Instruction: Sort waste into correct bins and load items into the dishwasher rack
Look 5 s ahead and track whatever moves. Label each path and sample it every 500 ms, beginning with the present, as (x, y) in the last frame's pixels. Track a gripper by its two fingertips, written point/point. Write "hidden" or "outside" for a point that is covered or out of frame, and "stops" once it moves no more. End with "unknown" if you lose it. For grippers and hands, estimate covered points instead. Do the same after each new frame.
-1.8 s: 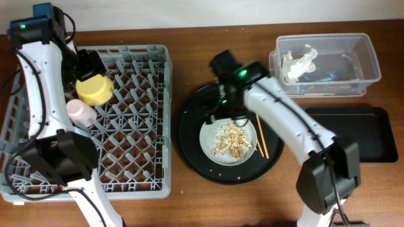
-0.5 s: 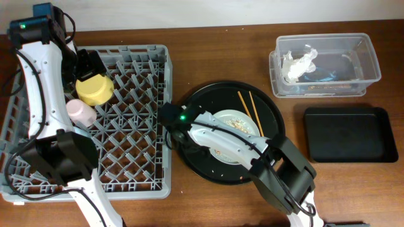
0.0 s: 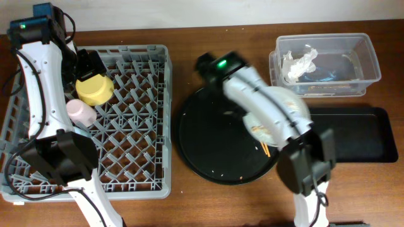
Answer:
pale grey plate: (278, 117) (367, 128) (352, 119) (349, 115) (346, 112) (343, 109) (298, 116) (253, 123) (218, 129) stops
food scraps: (279, 120) (372, 133) (359, 126) (354, 129) (349, 132) (343, 134) stops
left gripper: (104, 73)/(81, 82) (104, 73)/(81, 82) (104, 73)/(81, 82) (104, 73)/(81, 82) (104, 73)/(81, 82) (104, 73)/(81, 82) (104, 73)/(81, 82) (104, 73)/(81, 82) (111, 71)/(91, 81) (148, 62)/(144, 79) (196, 82)/(198, 99)
right gripper: (242, 117)/(246, 113) (366, 107)/(370, 104) (353, 96)/(357, 94) (354, 94)/(356, 90) (354, 91)/(354, 86) (355, 88)/(353, 83) (300, 98)/(307, 94) (245, 107)/(260, 106) (221, 108)/(242, 109) (324, 75)/(334, 78) (385, 55)/(389, 59)

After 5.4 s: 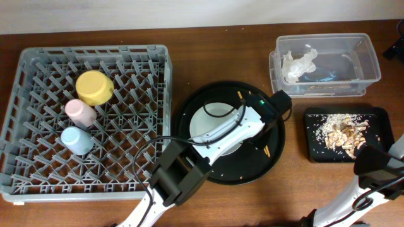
pale grey plate: (218, 129) (206, 110) (179, 81) (157, 84) (136, 86) hidden (127, 87) stops
wooden chopstick: (252, 123) (252, 122) (251, 122) (251, 122) (251, 122) (251, 122) (251, 122) (251, 122) (251, 122) (248, 124) (237, 129)
left gripper: (249, 132)/(243, 141) (234, 112)/(230, 117) (200, 69)/(199, 76) (163, 52)/(169, 64) (126, 36)/(139, 52) (189, 51)/(190, 74) (245, 99)/(228, 107) (257, 108)/(238, 108) (262, 121)/(247, 121) (260, 126)/(248, 126) (245, 123)/(235, 123)

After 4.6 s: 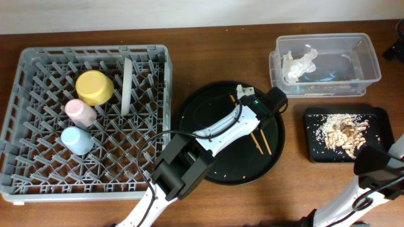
wooden chopstick: (247, 125) (234, 131) (160, 96) (159, 100) (157, 104) stops
wooden chopstick: (258, 122) (256, 125) (256, 125) (256, 125) (256, 125) (250, 122) (234, 112) (210, 111) (186, 110) (162, 108) (162, 108)
left gripper: (259, 126)/(247, 126) (241, 122)/(232, 122) (167, 84)/(160, 84) (212, 95)/(201, 95) (258, 106)/(242, 106) (255, 118)/(247, 118) (242, 102)/(237, 101) (219, 82)/(215, 87) (196, 62)/(193, 74) (173, 42)/(170, 61) (155, 149)/(151, 180)

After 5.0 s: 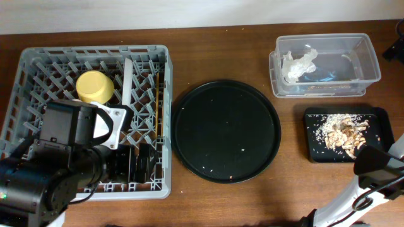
left gripper: (155, 149)/(151, 180) (144, 136)/(164, 159) (109, 139)/(149, 143) (97, 144)/(136, 144) stops
right gripper: (385, 55)/(389, 59) (385, 55)/(389, 59) (385, 55)/(389, 59) (385, 55)/(389, 59) (385, 55)/(389, 59) (372, 120)/(378, 87) (326, 138)/(346, 110) (273, 142)/(310, 131) (278, 141)/(317, 135) stops

